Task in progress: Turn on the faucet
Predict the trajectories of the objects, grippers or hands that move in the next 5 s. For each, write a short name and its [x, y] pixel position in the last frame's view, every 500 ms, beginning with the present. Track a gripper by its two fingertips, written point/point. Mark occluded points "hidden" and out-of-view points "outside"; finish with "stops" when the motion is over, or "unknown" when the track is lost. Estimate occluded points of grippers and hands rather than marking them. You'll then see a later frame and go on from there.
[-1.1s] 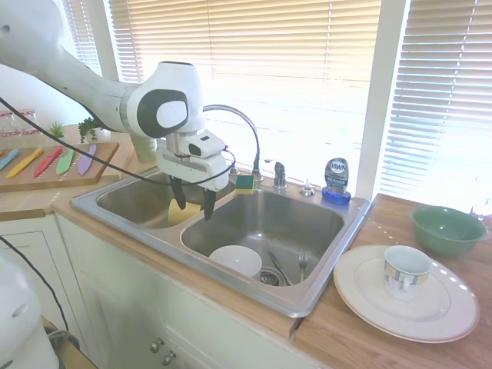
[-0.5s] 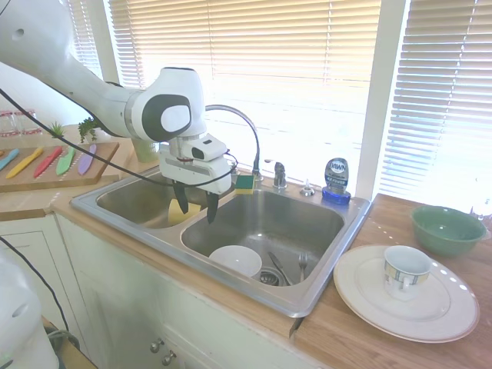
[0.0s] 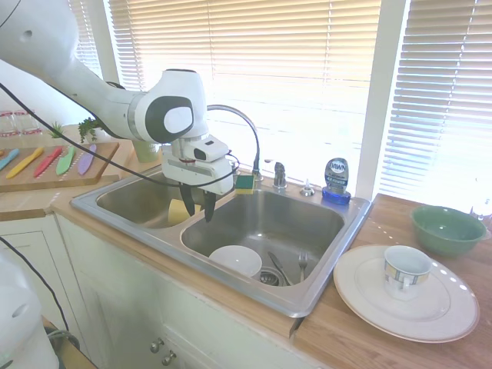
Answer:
chrome faucet lever handle: [279, 168] [279, 168] [279, 168] [279, 168] [279, 168] [279, 168] [279, 167] [280, 163] [282, 156] stops
gripper: [209, 218]/[193, 212] [223, 203]/[217, 201] [251, 182]/[251, 182] [265, 168]/[265, 168] [260, 164]/[260, 164] [255, 182]/[255, 182] [257, 180]/[257, 180] [273, 166]/[273, 166] [279, 154]/[279, 154] [271, 161]/[271, 161] [248, 184]/[248, 184]

